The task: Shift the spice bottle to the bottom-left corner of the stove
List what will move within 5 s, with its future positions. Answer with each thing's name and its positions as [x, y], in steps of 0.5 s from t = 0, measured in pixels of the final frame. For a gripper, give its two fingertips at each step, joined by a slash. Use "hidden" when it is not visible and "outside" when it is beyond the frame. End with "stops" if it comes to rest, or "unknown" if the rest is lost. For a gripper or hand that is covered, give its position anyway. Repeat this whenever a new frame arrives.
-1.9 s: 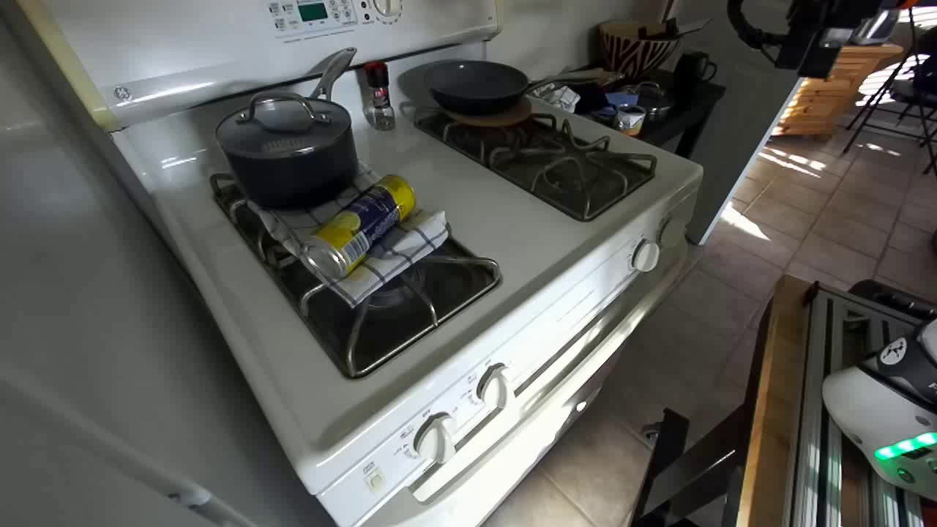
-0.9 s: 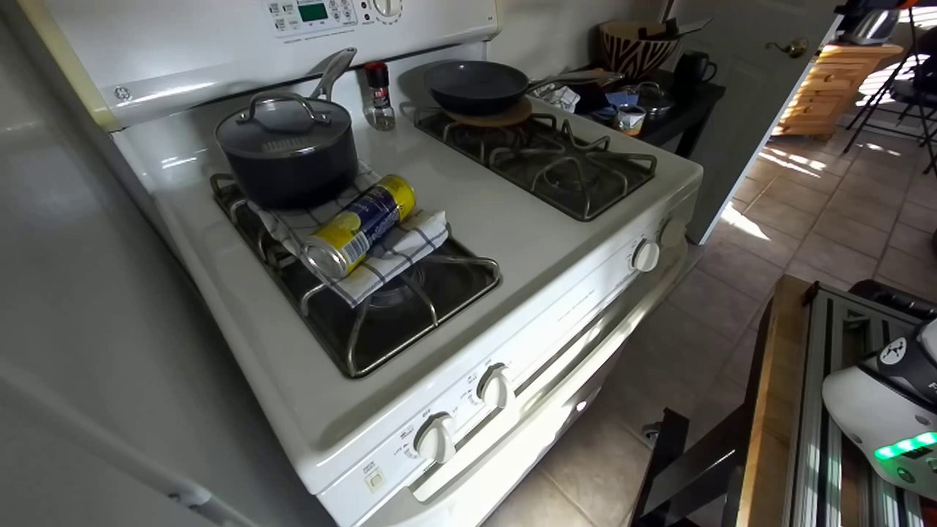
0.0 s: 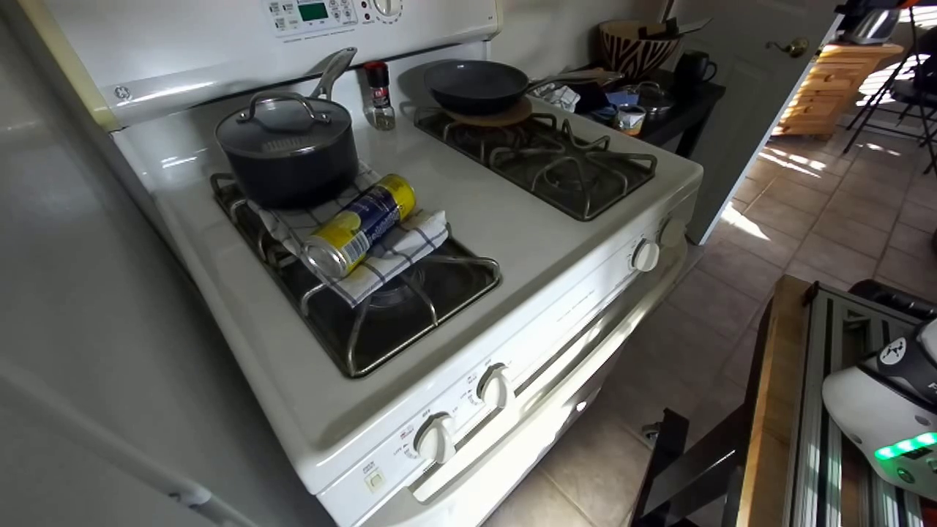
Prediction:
gripper: outside outside [474, 5]/[433, 11] [443, 51]/[408, 69] [414, 46]/[378, 63] [414, 60]/[377, 76] [401, 63]/[361, 75] [397, 57]/[362, 68] [394, 63]/[368, 71] [399, 82]/[370, 93] [388, 88]/[378, 92]

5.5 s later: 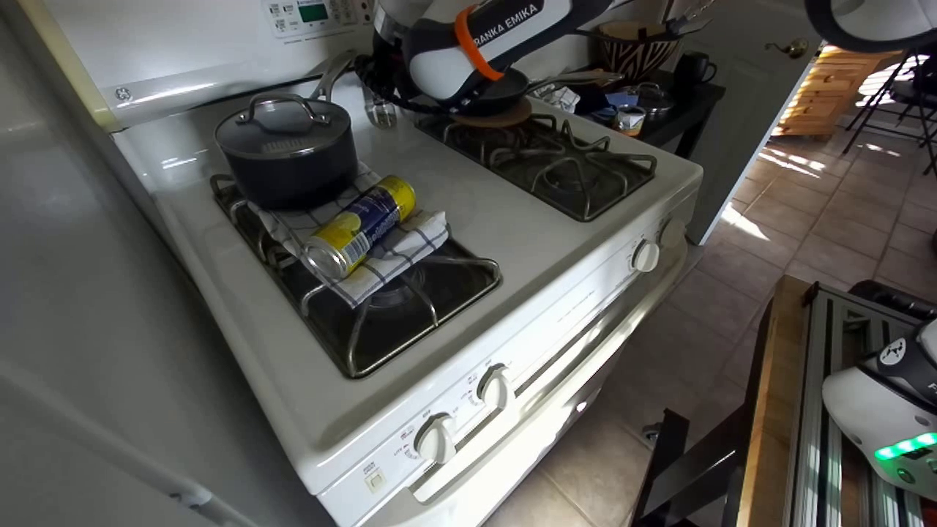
red-capped spice bottle: [381, 95] [382, 94] [384, 93] [386, 92] [387, 91] [387, 91] [387, 91] [385, 92] [385, 83] [407, 76] [436, 80]
gripper: [386, 90]/[381, 93] [400, 70]/[371, 84] [412, 64]/[375, 83] [402, 67]/[379, 77] [397, 69]/[380, 76] [406, 60]/[367, 75] [406, 67]/[371, 78] [393, 76]/[375, 80] [385, 61]/[367, 66] [406, 48]/[389, 56] [428, 48]/[413, 58]

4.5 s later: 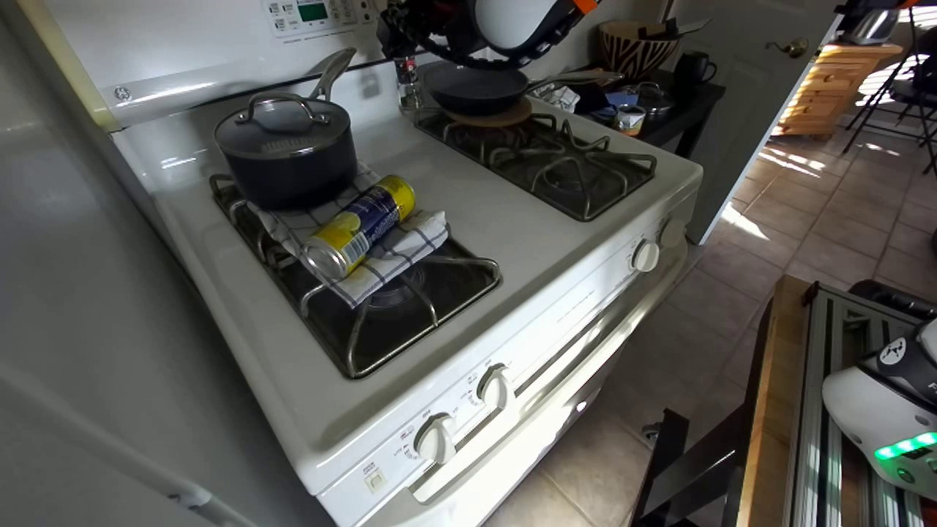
red-capped spice bottle: [406, 76] [434, 79] [463, 65] [422, 55] [371, 83] [327, 128] [284, 172] [295, 227] [300, 266] [287, 287] [278, 301]
gripper: [405, 48]/[387, 56] [426, 48]/[412, 58] [457, 24]/[444, 33] [423, 18]/[411, 30] [301, 1]/[298, 21] [264, 95]/[277, 120] [236, 133]/[253, 162] [259, 201]/[278, 231] [270, 247]/[286, 278] [260, 272]/[275, 305] [235, 277]/[249, 311]

